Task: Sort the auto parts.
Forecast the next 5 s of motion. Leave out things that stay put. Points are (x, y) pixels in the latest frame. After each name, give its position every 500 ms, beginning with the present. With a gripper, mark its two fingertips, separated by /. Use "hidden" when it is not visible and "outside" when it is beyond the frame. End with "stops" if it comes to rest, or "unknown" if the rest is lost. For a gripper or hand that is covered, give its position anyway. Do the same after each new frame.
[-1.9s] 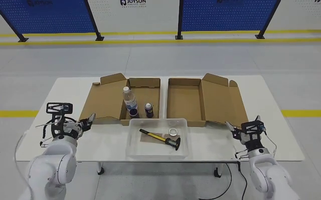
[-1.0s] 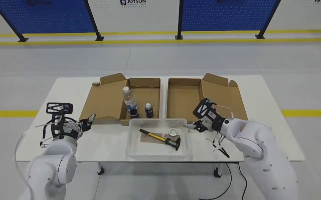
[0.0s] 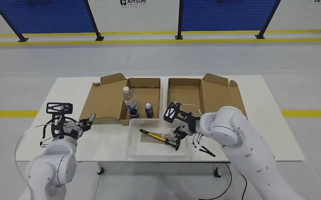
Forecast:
robot's right gripper: (168, 136)/(183, 111) (169, 143)/(180, 119) (168, 144)/(180, 119) (164, 147)/(175, 124) (162, 148)/(172, 130) (161, 148)/(170, 133) (164, 145)/(170, 136) (166, 146)/(172, 135) (163, 144)/(169, 132) (165, 147)/(172, 136) (167, 148)/(173, 137)

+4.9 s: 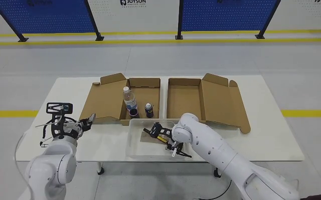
yellow and black hammer: (164, 140) (161, 138) (159, 137) (156, 134) (152, 127) (152, 118) (166, 99) (185, 94) (190, 98) (195, 102) (193, 105)
robot's right gripper: (167, 148)/(174, 137) (168, 145)/(171, 139) (164, 141)/(167, 136) (161, 139)/(165, 133) (157, 132)/(161, 127) (154, 129)/(158, 123) (169, 103)/(175, 100) (187, 100)/(193, 100) (197, 100)/(202, 100) (193, 103)/(204, 105) (186, 97)/(203, 95)

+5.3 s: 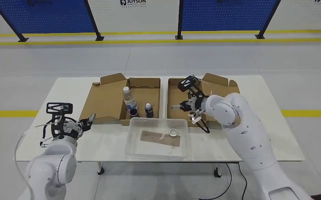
white tape roll: (174, 132) hidden hidden hidden hidden hidden hidden hidden hidden (158, 145) (158, 145)
robot's right gripper: (174, 106)/(193, 94) (159, 135)/(177, 114) (160, 146)/(175, 127) (160, 147)/(175, 128) (158, 149)/(171, 131) (150, 154)/(162, 134) (154, 148)/(167, 128) (156, 154)/(168, 134) (152, 150)/(165, 130) (160, 144)/(166, 133) (160, 143)/(166, 133)

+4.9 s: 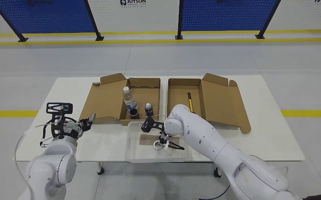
white tape roll: (158, 145) (158, 145) (158, 145) (156, 143) (149, 132) (147, 131) (159, 126) (173, 118) (187, 110) (187, 108) (184, 107)
robot's right gripper: (160, 143)/(166, 133) (158, 144)/(163, 135) (159, 143)/(162, 137) (160, 141)/(160, 140) (152, 127)/(152, 127) (147, 126)/(148, 126) (155, 116)/(156, 115) (193, 97)/(194, 96) (195, 106)/(196, 106) (187, 109)/(193, 107) (181, 97)/(191, 94)

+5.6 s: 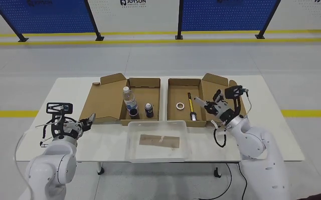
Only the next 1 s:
robot's right gripper: (197, 97)/(218, 92) (220, 112)/(243, 113) (220, 112)/(242, 113)

